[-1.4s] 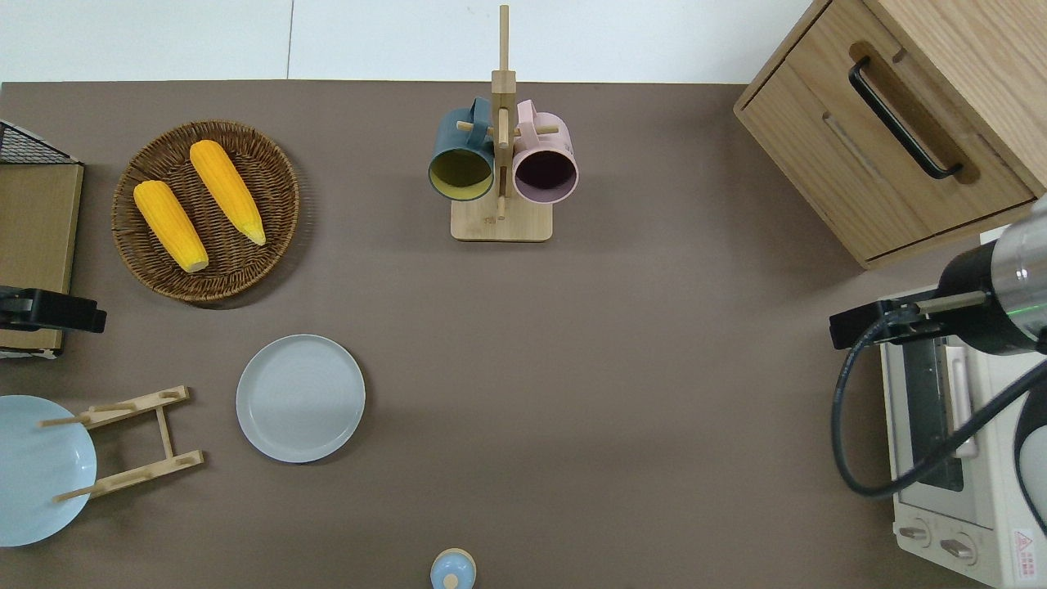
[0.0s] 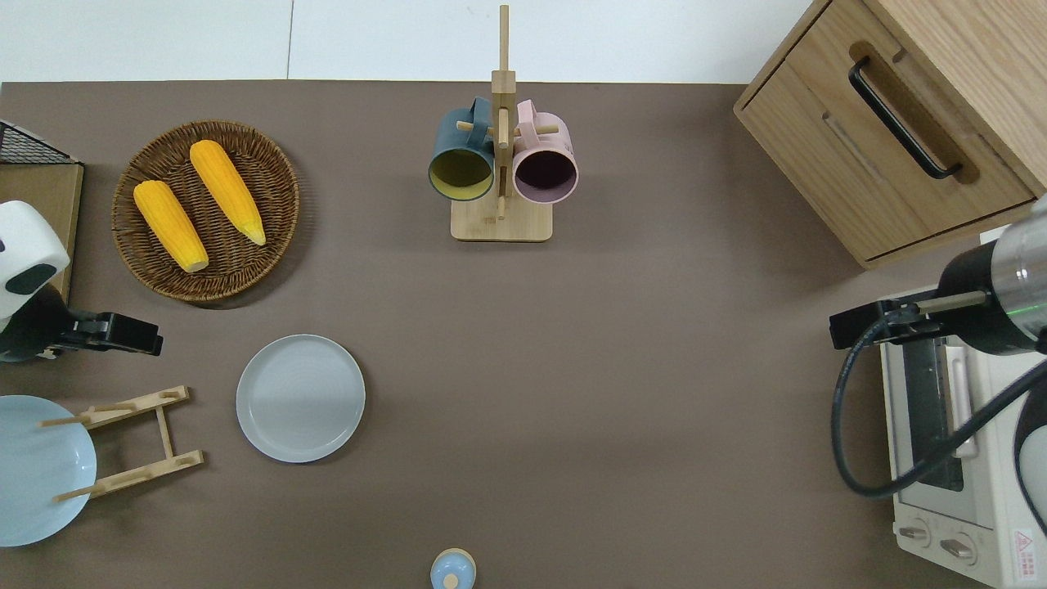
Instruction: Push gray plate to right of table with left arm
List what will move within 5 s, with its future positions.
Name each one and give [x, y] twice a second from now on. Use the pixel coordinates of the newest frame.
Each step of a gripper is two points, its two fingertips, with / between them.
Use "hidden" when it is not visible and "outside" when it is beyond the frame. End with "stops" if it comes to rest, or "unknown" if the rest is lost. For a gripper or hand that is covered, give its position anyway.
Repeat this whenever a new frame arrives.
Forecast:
gray plate: [301, 398] [301, 398] [301, 398] [302, 399] [303, 401] [304, 402] [372, 401] [443, 401] [514, 401] [584, 401] [627, 401]
robot's left gripper: [155, 347]/[78, 343] [221, 381]/[155, 380] [256, 414]/[196, 415] [270, 413]/[214, 415] [257, 411]/[239, 411] [251, 409]/[245, 409] [317, 402]/[314, 402] [415, 401]/[412, 401] [471, 411]/[468, 411] [528, 408]/[526, 408] [568, 407]/[565, 408]

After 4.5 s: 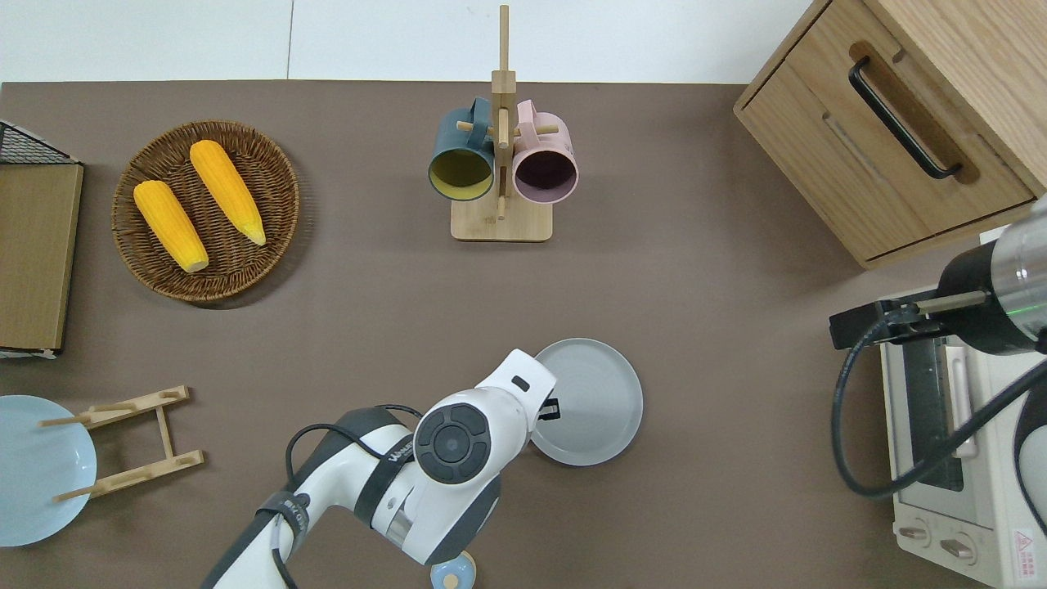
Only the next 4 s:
gray plate: [581, 401] [624, 401] stops
robot's left gripper: [524, 408]/[521, 408] [567, 407]/[564, 407] [572, 406]/[564, 407] [583, 396]/[530, 403] [495, 373]/[434, 377] [374, 354]/[306, 355] [260, 335]/[188, 335] [173, 315]/[93, 312] [161, 311]/[79, 308]

